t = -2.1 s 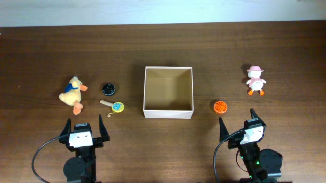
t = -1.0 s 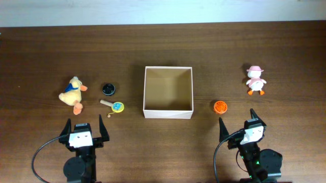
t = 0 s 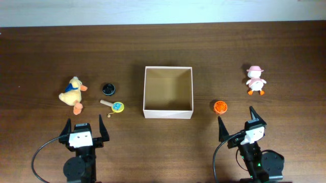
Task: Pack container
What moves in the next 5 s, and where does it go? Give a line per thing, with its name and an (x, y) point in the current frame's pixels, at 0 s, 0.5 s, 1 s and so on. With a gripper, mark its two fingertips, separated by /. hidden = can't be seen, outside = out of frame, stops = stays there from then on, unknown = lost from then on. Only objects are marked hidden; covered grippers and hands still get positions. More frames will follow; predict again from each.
robot's right gripper: (219, 118)/(245, 110) (227, 123)/(255, 114) (223, 121)/(249, 114) (214, 106)/(237, 107) (212, 105)/(234, 105) (213, 106)/(234, 105) (212, 103)/(233, 106) (210, 105)/(230, 107) (209, 107)/(229, 109) (214, 108)/(230, 110) (217, 109)/(226, 110)

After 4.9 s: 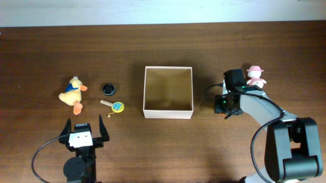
orange round disc: (221, 108) (224, 96) (225, 88) hidden hidden hidden hidden hidden (179, 86) (179, 86) hidden
robot's right gripper: (217, 109)/(227, 110) (218, 109)/(226, 109) (219, 75)/(227, 76) (185, 73)/(194, 71) (181, 79)/(188, 76) (174, 78)/(182, 75) (174, 81)/(181, 78) (174, 84)/(180, 80) (173, 86)/(181, 81) (171, 87)/(181, 81) (166, 86)/(167, 85)

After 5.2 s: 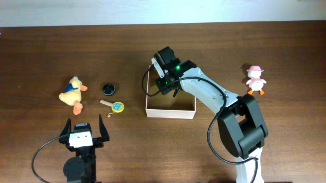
robot's right gripper: (164, 85)/(165, 84) (165, 88)/(165, 88) (167, 86)/(167, 86) (171, 86)/(171, 86) (175, 85)/(175, 85) (178, 85)/(178, 85) (175, 89)/(175, 89) (176, 89)/(176, 89) (175, 89)/(175, 89) (160, 68)/(160, 68) (200, 49)/(200, 49)

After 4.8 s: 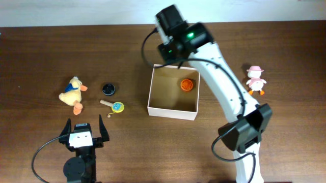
white duck toy with pink hat: (256, 80) (256, 80) (256, 80) (256, 80) (256, 80) (256, 81) (256, 83) (259, 74) (239, 60) (203, 49) (174, 66)
robot's right gripper: (173, 51)/(173, 51) (234, 55)/(239, 55) (258, 79)/(266, 82) (250, 70)/(267, 74) (247, 74)/(259, 77) (245, 83)/(256, 85) (251, 87)/(251, 87) (255, 82)/(255, 82) (263, 47)/(263, 47) (202, 46)/(202, 46) (172, 72)/(172, 71)

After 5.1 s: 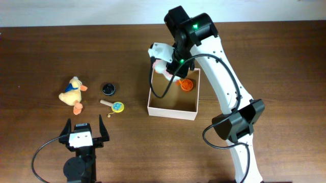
white duck toy with pink hat: (168, 71) (171, 94) (172, 103) (172, 105) (171, 106) (171, 107) stops
robot's left gripper: (71, 120)/(99, 116) (71, 120)/(99, 116) (71, 120)/(99, 116) (71, 120)/(99, 116) (71, 120)/(99, 116) (71, 120)/(99, 116) (71, 120)/(99, 116) (71, 120)/(99, 116) (71, 120)/(99, 116) (70, 119)/(99, 116) (65, 109)/(96, 106)
robot's right gripper: (170, 74)/(170, 74) (175, 96)/(175, 96) (175, 107)/(175, 107) (175, 111)/(175, 111) (175, 114)/(175, 107) (174, 115)/(174, 104) (171, 109)/(171, 92) (167, 78)/(170, 56) (225, 20)/(251, 14) (263, 24)/(288, 32) (262, 23)/(286, 32)

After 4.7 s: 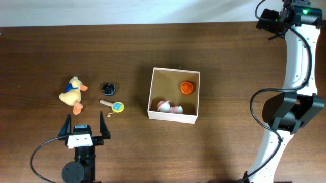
robot's left gripper: (71, 115)/(100, 112) (60, 95)/(92, 92) (81, 88)/(106, 86) (89, 80)/(112, 78) (94, 91)/(115, 89) (99, 92)/(119, 92) (101, 90)/(117, 91) (102, 92)/(116, 92) (104, 92)/(114, 92) (96, 65)/(108, 65) (127, 49)/(139, 53)

